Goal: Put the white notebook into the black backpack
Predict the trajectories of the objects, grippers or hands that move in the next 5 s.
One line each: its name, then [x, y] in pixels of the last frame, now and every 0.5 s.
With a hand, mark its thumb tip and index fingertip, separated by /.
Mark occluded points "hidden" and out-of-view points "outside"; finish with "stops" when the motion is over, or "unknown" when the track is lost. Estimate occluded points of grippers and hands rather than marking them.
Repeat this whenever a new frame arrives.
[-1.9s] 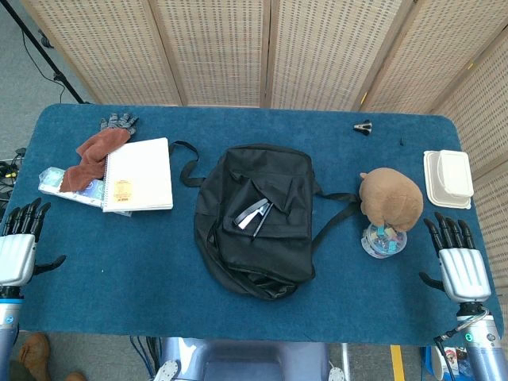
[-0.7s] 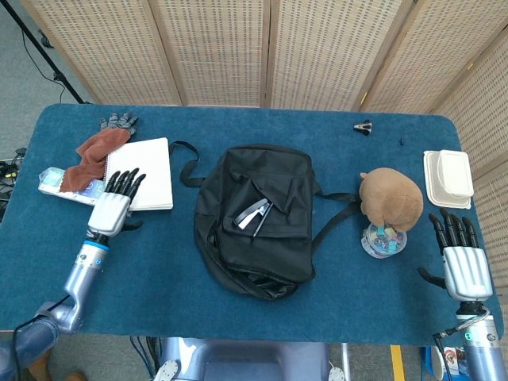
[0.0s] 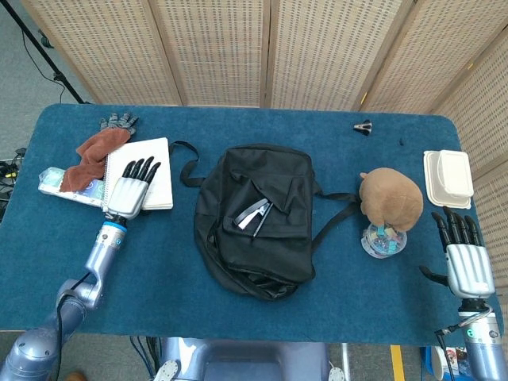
white spiral notebook: [138, 175] [138, 175] [135, 166] [141, 158] [153, 155] [152, 155] [151, 157] [149, 155] [150, 156] [167, 178] [180, 212]
left robot hand: [148, 206]/[160, 163] [141, 198]/[147, 188] [130, 187]/[132, 177] [132, 172]/[133, 162] [141, 167]/[143, 156] [140, 168]/[141, 156] [137, 171]/[137, 159] [132, 171]/[131, 159] [130, 174]/[129, 160] [140, 198]/[141, 183] [147, 233]/[150, 216]
right robot hand: [420, 267]/[432, 213] [418, 268]/[429, 214] [377, 273]/[378, 216] [321, 268]/[310, 210] [287, 274]/[268, 234] [274, 272]/[257, 239] [274, 259]/[264, 238] [276, 247]/[270, 234] [283, 234]/[277, 220] [290, 216]/[283, 202] [292, 206]/[286, 192]

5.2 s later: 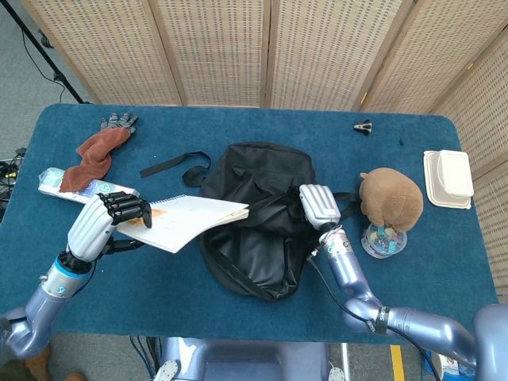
white spiral notebook: [178, 221] [184, 242] [210, 258] [228, 261] [233, 261] [242, 256] [247, 255] [250, 248] [252, 244] [254, 241] [256, 232]
black and silver stapler: hidden hidden hidden hidden [257, 205] [257, 205] [255, 204] [254, 204] [254, 203] [252, 202] [250, 198]
left robot hand: [145, 242]/[149, 226] [154, 265]/[158, 249] [180, 279]/[185, 264] [197, 282]/[205, 269] [206, 279]/[213, 268] [218, 276]/[226, 266] [230, 277]/[240, 268] [243, 270]/[254, 261] [249, 268]/[261, 259] [251, 263]/[264, 253] [253, 251]/[265, 239]
right robot hand: [294, 205]/[288, 190] [298, 203]/[291, 189] [297, 204]/[292, 190] [302, 203]/[297, 190] [297, 211]/[291, 198] [287, 221]/[281, 207] [276, 229]/[269, 215] [272, 233]/[265, 219] [272, 235]/[265, 221] [271, 238]/[264, 224] [267, 243]/[259, 231]

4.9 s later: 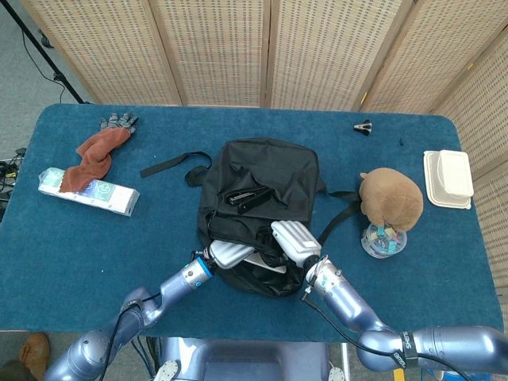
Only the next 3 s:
black and silver stapler: [249, 198] [251, 198] [253, 199] [255, 203] [257, 207] stops
left robot hand: [252, 252]/[264, 240] [254, 248]/[266, 235] [239, 259]/[257, 233] [211, 272]/[240, 231] [182, 259]/[198, 209] [148, 219]/[151, 163] [108, 212]/[102, 153]
right robot hand: [266, 244]/[258, 232] [271, 239]/[264, 226] [280, 235]/[273, 222] [292, 231]/[286, 218] [295, 240]/[285, 221] [305, 264]/[282, 222] [343, 269]/[322, 214]

